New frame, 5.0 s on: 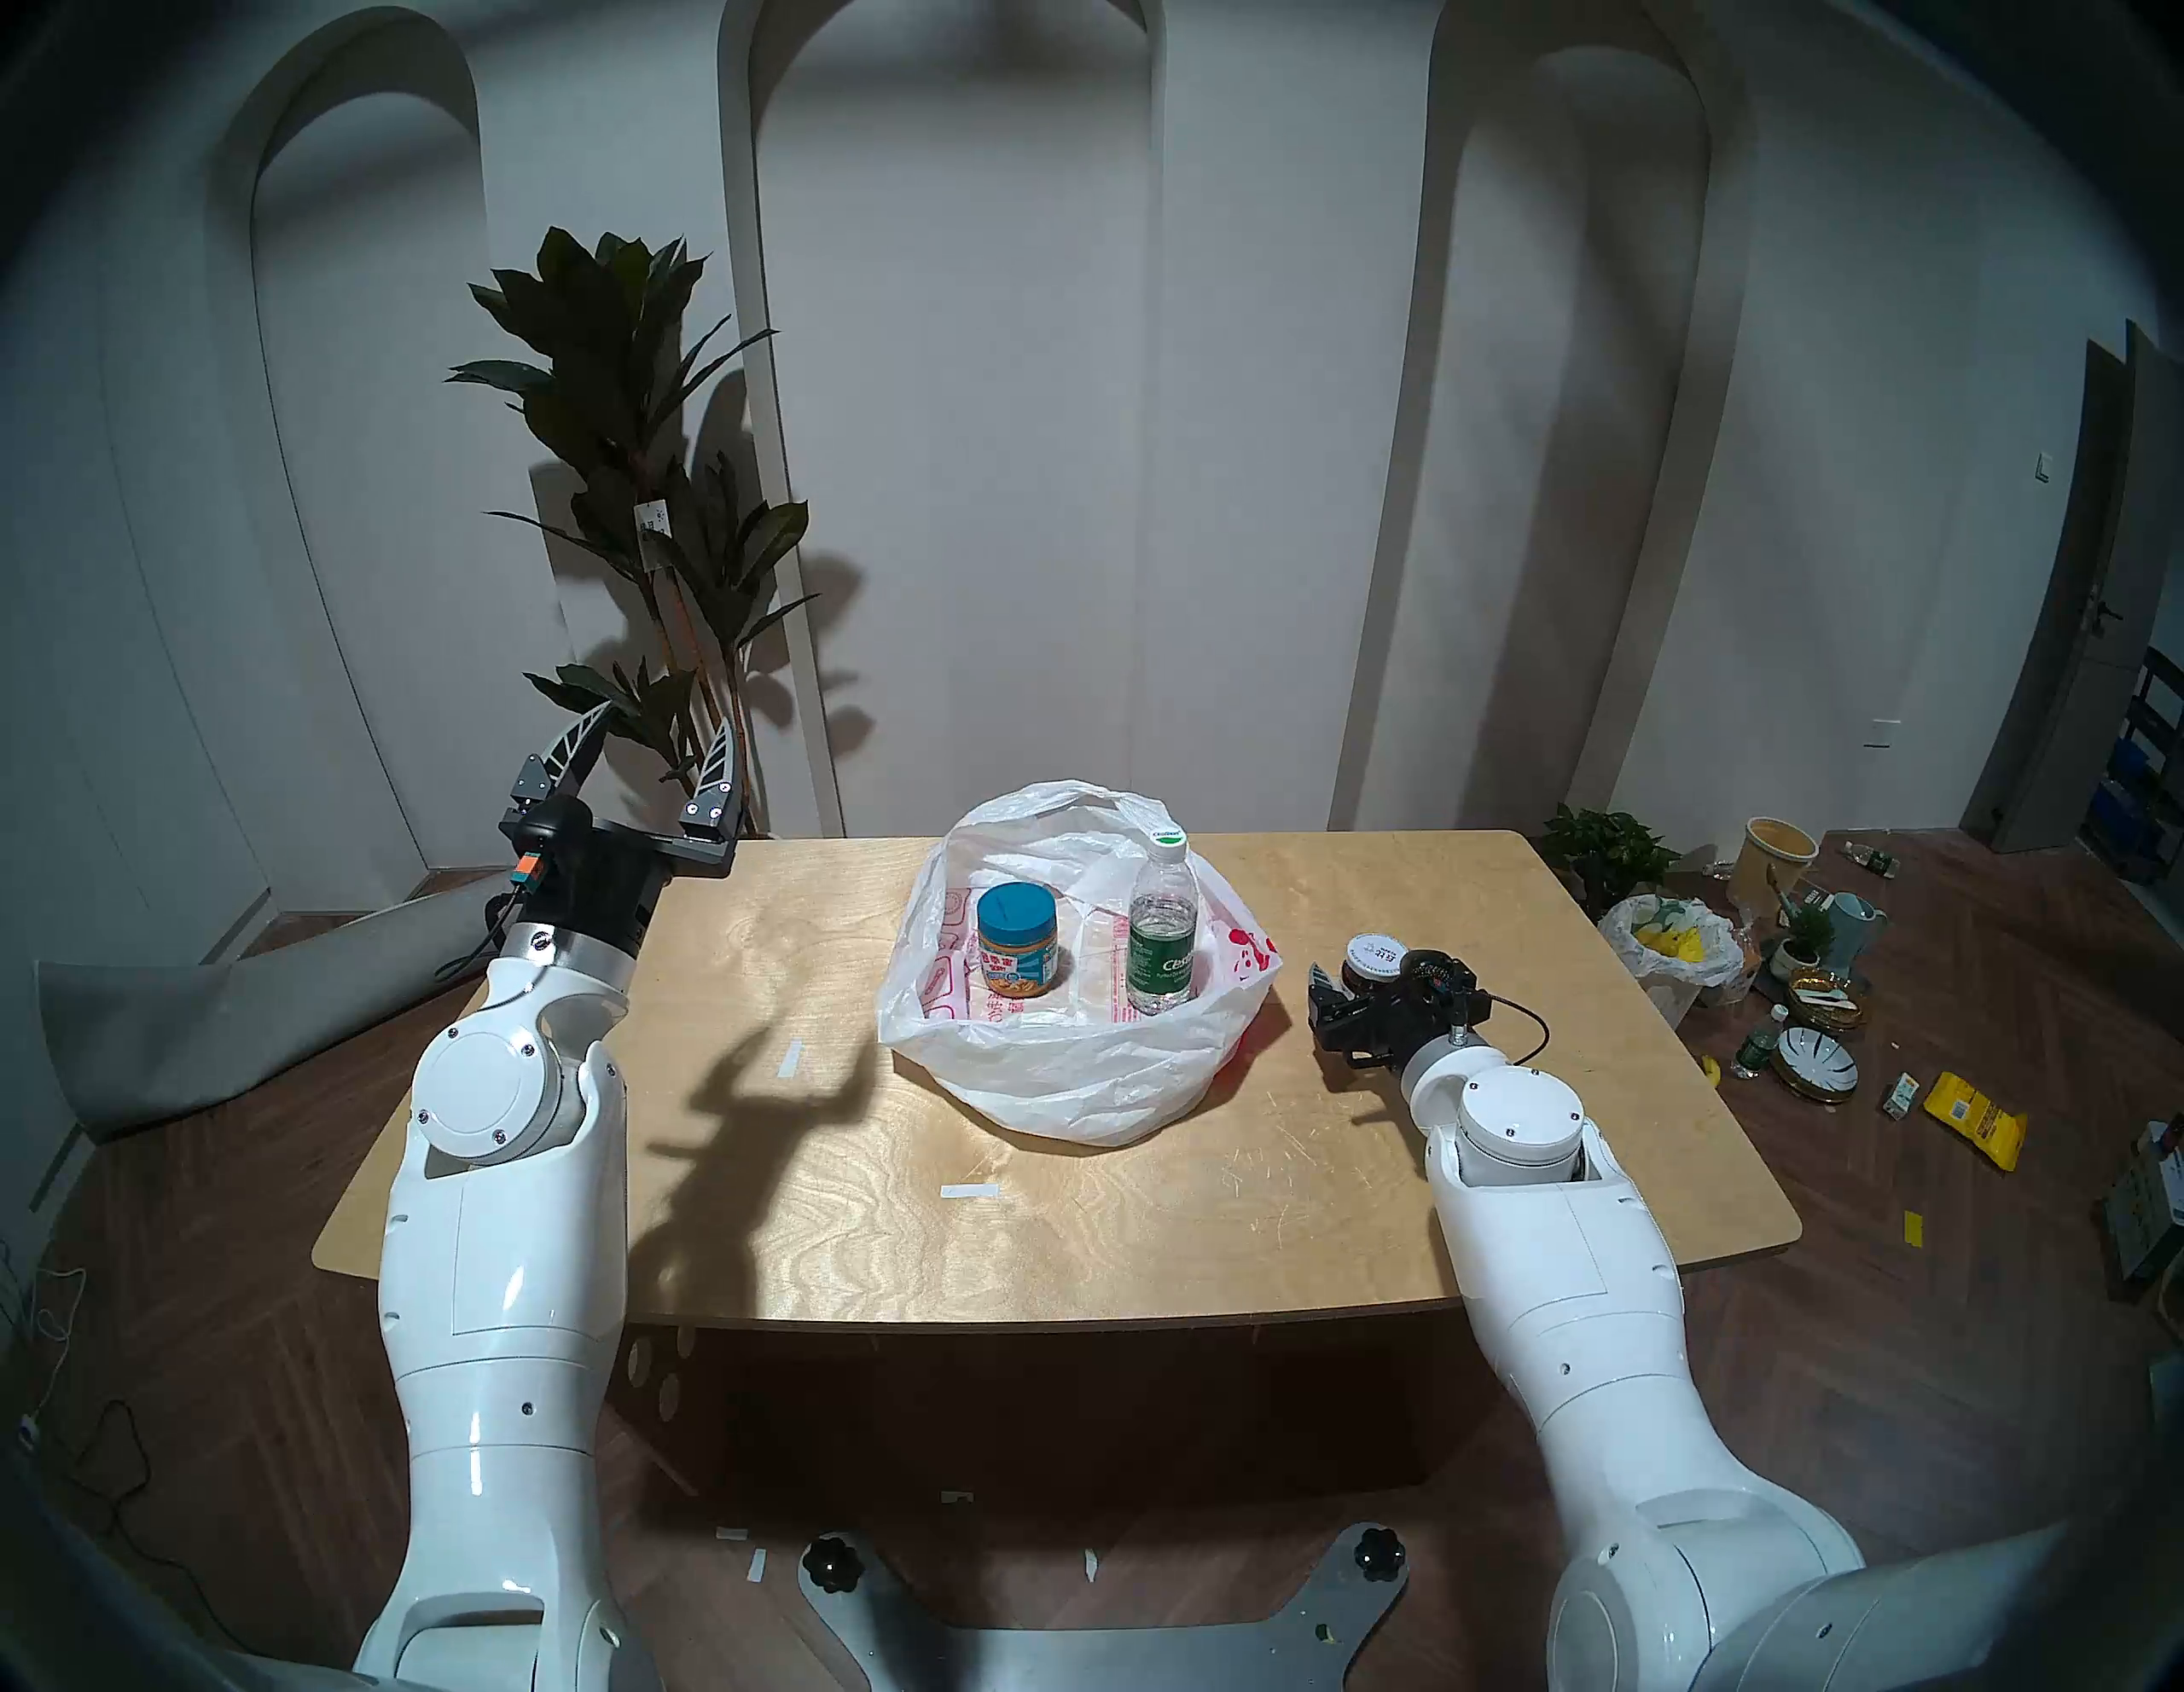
dark jar with white lid: [1368, 989] [1373, 983] [1351, 953] [1292, 889] [1181, 909] [1116, 926] [1100, 942] [1094, 959] [1089, 972] hidden [1089, 969]
robot's left gripper: [601, 710]/[710, 725] [612, 788]/[715, 798] stops
robot's right gripper: [1381, 946]/[1303, 962] [1373, 924]/[1295, 941] [1376, 892]/[1331, 900] [1284, 817]/[1238, 829] [1145, 846]/[1099, 865] [1089, 880]/[1044, 899] [1060, 889]/[1017, 906] [1068, 936]/[1026, 951] [1067, 919]/[1026, 933] [1071, 915]/[1030, 928] [1084, 882]/[1008, 908]

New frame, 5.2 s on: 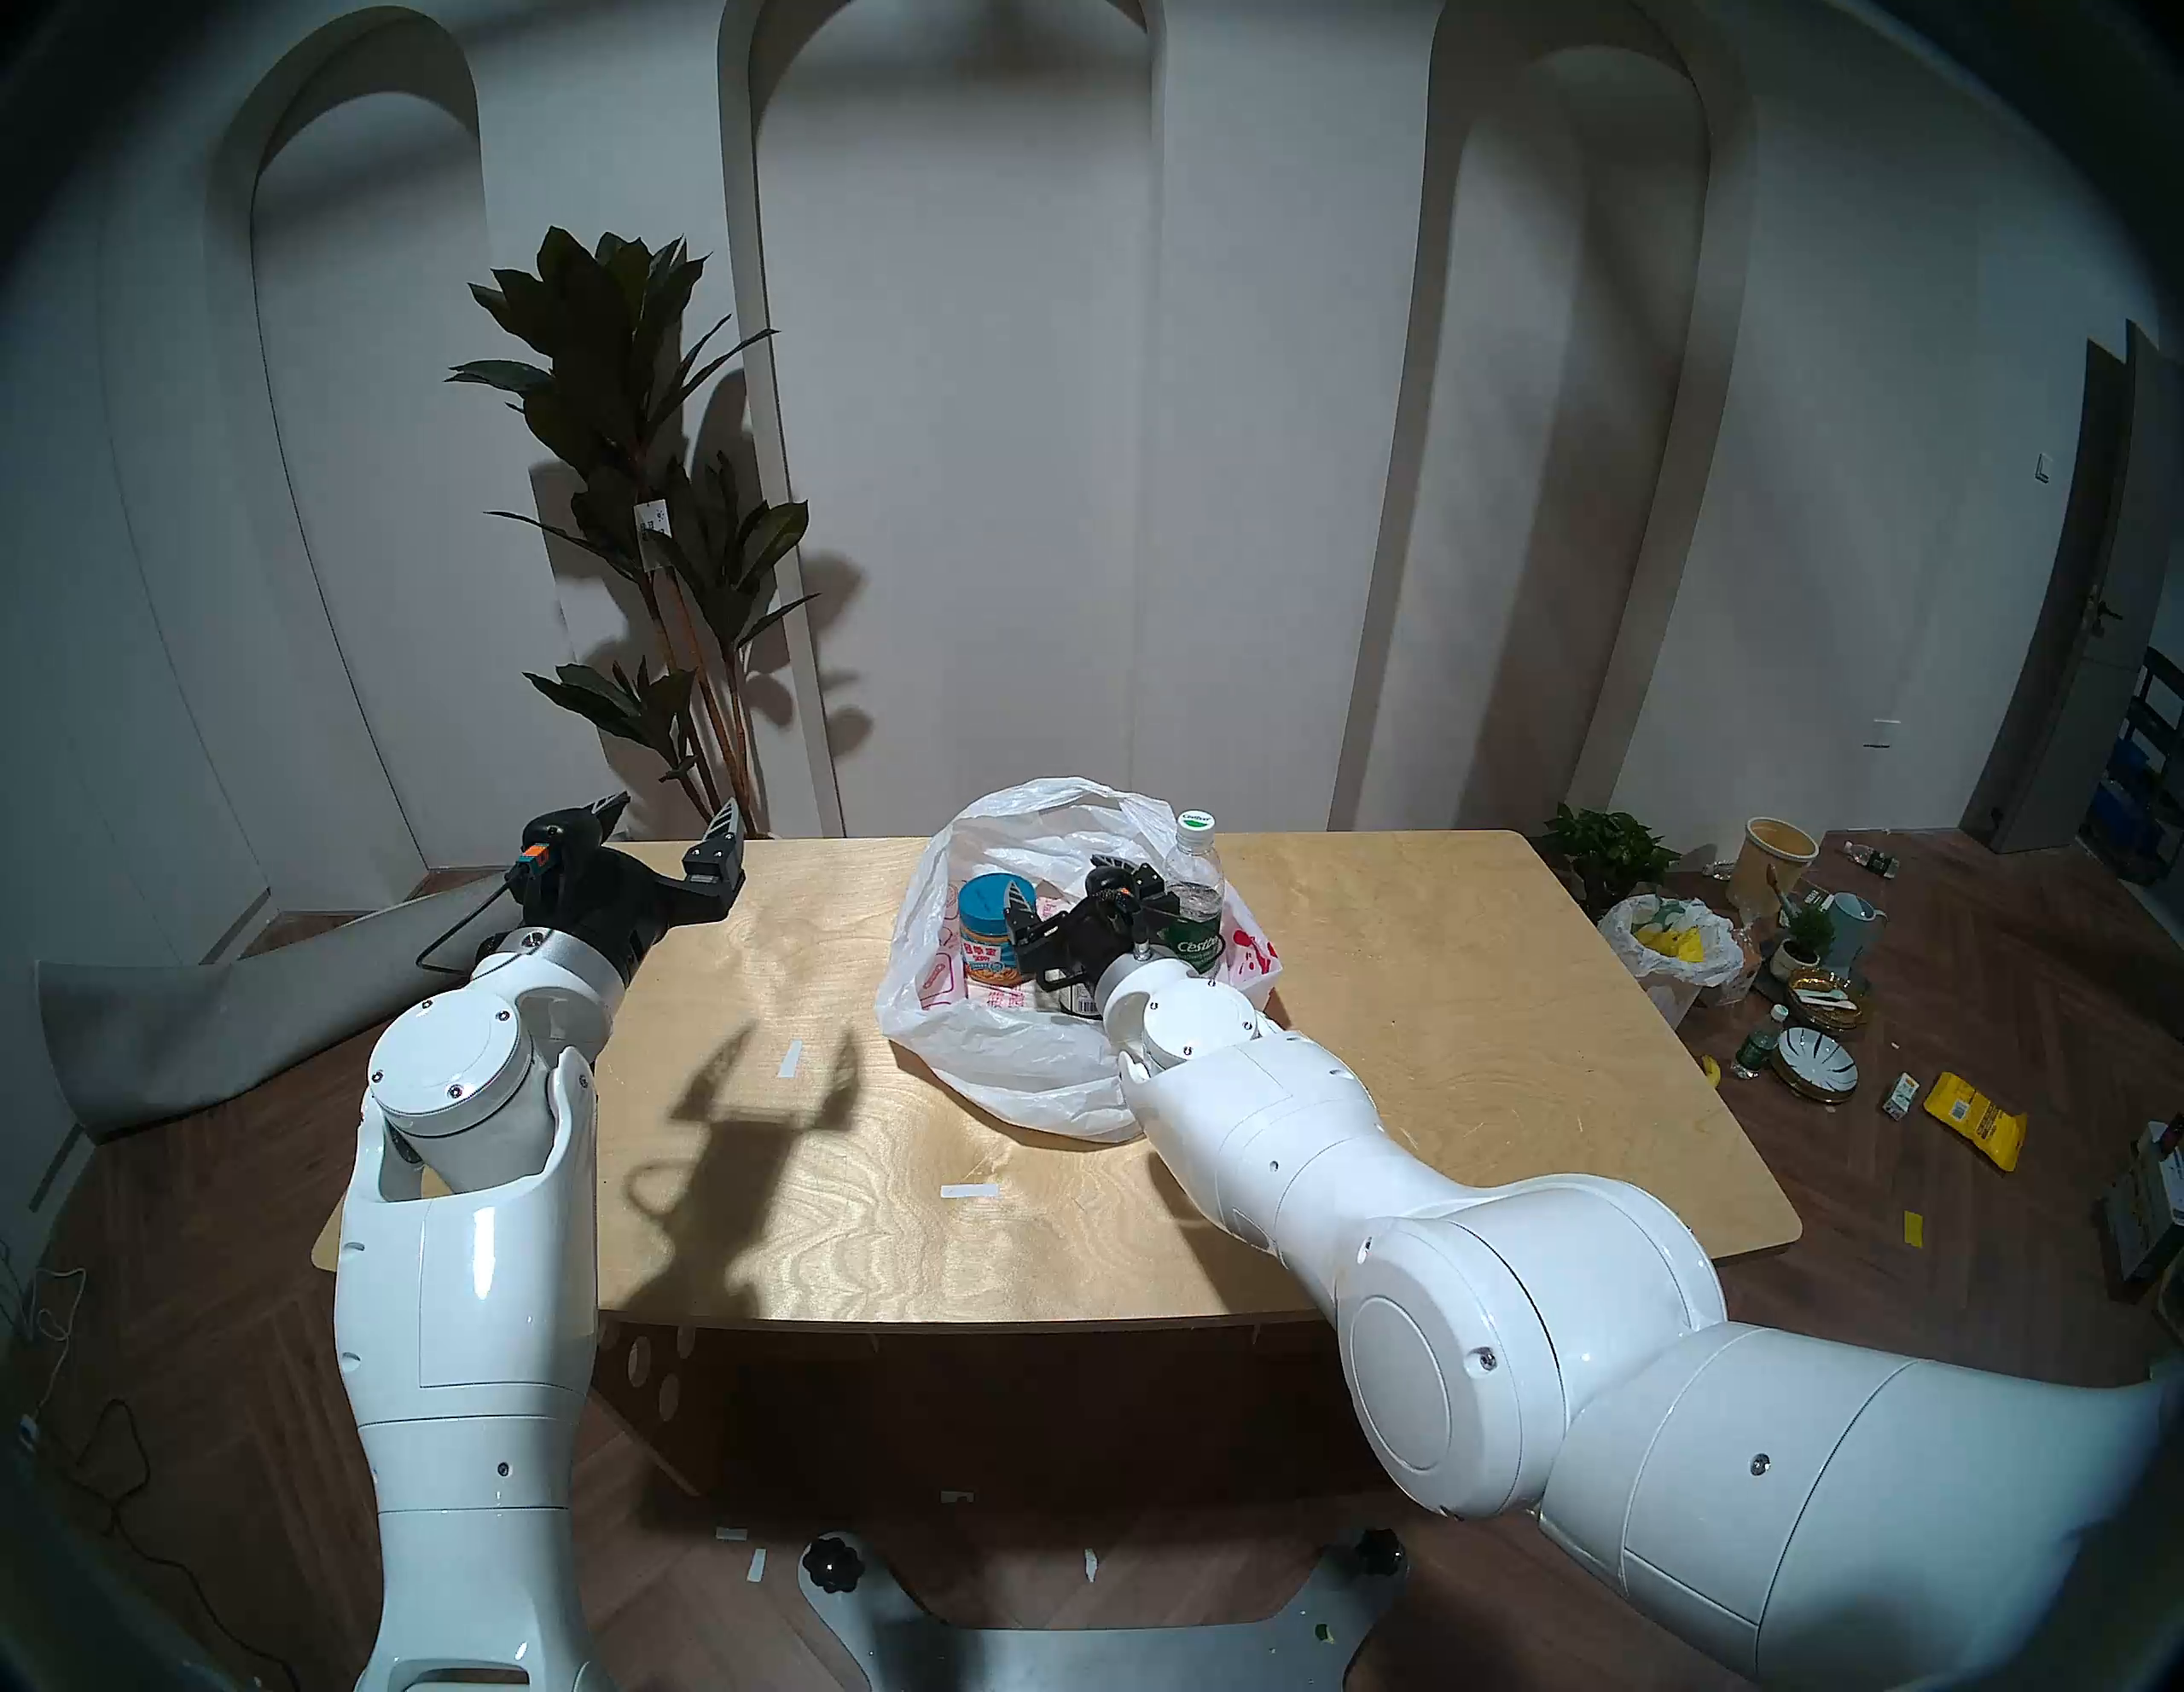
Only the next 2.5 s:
robot's right gripper: [1075, 856]/[998, 882] [1081, 676]/[995, 692] [1361, 533]/[1270, 519] [1578, 640]/[1490, 616] [1637, 696]/[1549, 675] [1536, 667]/[1447, 657]

